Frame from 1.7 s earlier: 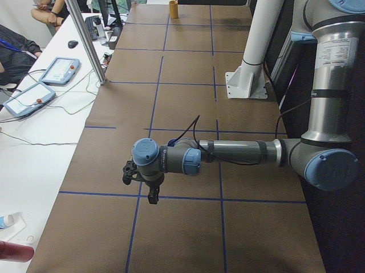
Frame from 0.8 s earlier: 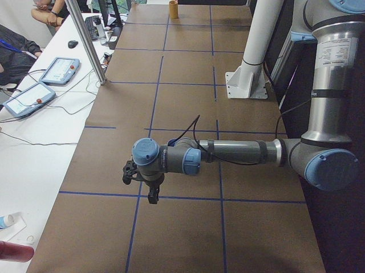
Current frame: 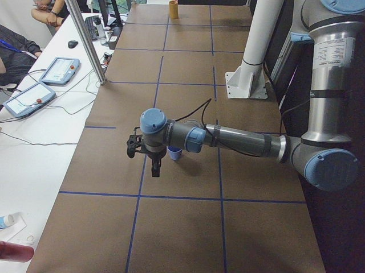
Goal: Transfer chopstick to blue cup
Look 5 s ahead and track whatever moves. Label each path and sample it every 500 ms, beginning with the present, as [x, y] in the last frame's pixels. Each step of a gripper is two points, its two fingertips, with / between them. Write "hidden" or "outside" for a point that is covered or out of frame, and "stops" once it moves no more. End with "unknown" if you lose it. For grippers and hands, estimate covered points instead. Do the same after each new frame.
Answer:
blue cup: [175, 150] [175, 150] [175, 150] [175, 150] [176, 149] [176, 148] [177, 128] [177, 98] [178, 74] [179, 76] [179, 78]
robot's left gripper: [158, 174]/[159, 155] [171, 153]/[170, 137] [179, 158]/[178, 142] [180, 161]/[179, 146] [179, 162]/[178, 149] [178, 155]/[178, 153] [177, 137]/[177, 137] [175, 92]/[175, 91] [179, 75]/[179, 75] [179, 77]/[179, 77] [181, 80]/[180, 77]

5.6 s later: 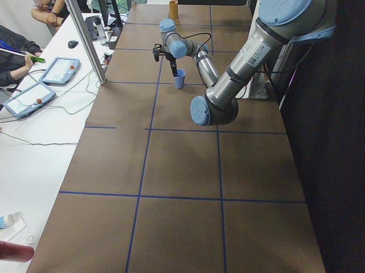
robot's left gripper: [175, 77]/[173, 67] [169, 76]/[168, 65] [169, 76]/[168, 65] [168, 76]/[168, 65] [168, 76]/[167, 65] [165, 78]/[165, 66] [165, 78]/[165, 66] [166, 77]/[165, 65] [165, 79]/[163, 67] [154, 91]/[155, 78] [149, 111]/[153, 98]
robot's right gripper: [182, 0]/outside outside outside outside [180, 3]/outside [181, 5]/[182, 3] [180, 2]/[180, 2] outside outside outside outside

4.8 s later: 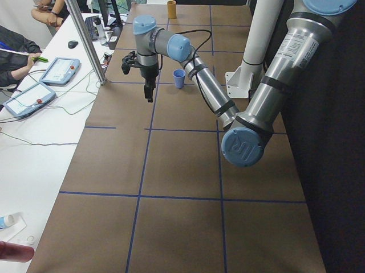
pink chopstick: hidden hidden [171, 12] [175, 32] [178, 52] [182, 66] [184, 73] stops
robot's left gripper: [151, 102]/[153, 89] [149, 115]/[154, 101] [149, 125]/[154, 111] [145, 155]/[152, 138] [140, 176]/[149, 157] [140, 178]/[149, 159] [139, 178]/[148, 159] [139, 178]/[148, 159] [138, 180]/[147, 161] stops
robot's right gripper: outside outside [179, 7]/[179, 7] [182, 30]/[182, 29] [185, 48]/[185, 48] [189, 58]/[189, 58] [188, 63]/[189, 60] [179, 49]/[182, 43] [178, 22]/[179, 16] [179, 6]/outside [181, 2]/outside

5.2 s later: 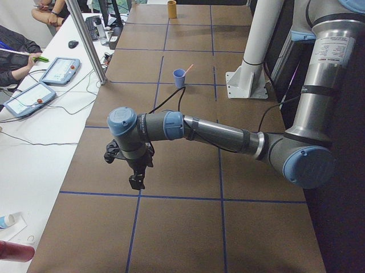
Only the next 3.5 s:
robot's left gripper: [142, 187]/[150, 167] [150, 208]/[155, 186] stops

